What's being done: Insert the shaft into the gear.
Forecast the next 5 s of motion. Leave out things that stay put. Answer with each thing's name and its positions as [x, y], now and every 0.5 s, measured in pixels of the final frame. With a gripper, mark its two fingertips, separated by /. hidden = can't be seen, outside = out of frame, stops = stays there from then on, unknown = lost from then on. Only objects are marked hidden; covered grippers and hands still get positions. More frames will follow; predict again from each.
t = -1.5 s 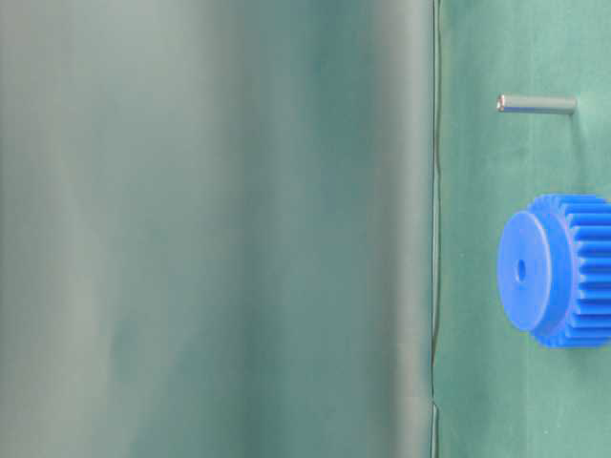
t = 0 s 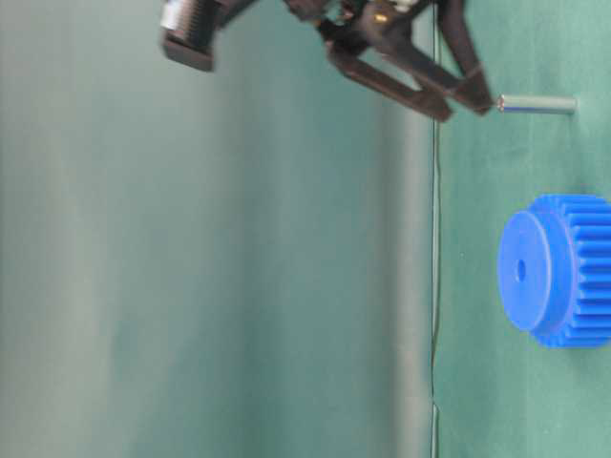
silver metal shaft: [537, 104] [521, 108] [506, 112] [484, 123] [432, 164] [434, 264] [435, 275] [522, 270] [540, 270] stops
black robot gripper: [486, 109]/[446, 116] [480, 113]/[451, 117] [474, 118]/[456, 118] [459, 129]/[451, 127] [409, 170]/[402, 167] [412, 270]/[405, 267] [413, 281]/[407, 277] [501, 276]/[493, 273] [519, 278]/[510, 275] [534, 279]/[496, 274] [519, 278]/[469, 270]

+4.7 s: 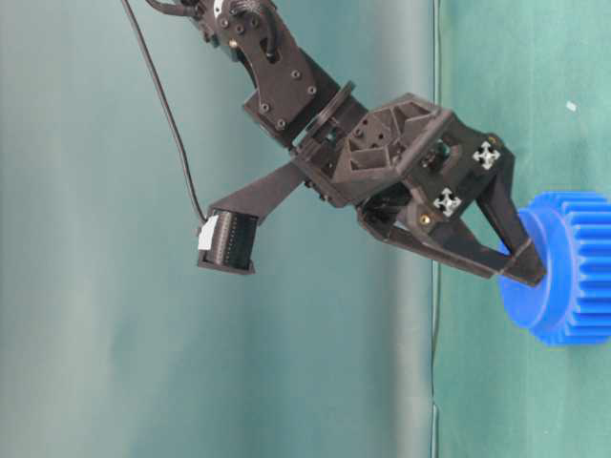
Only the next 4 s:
black robot gripper: [540, 280]/[490, 274] [505, 277]/[456, 268] outside outside outside outside outside outside outside

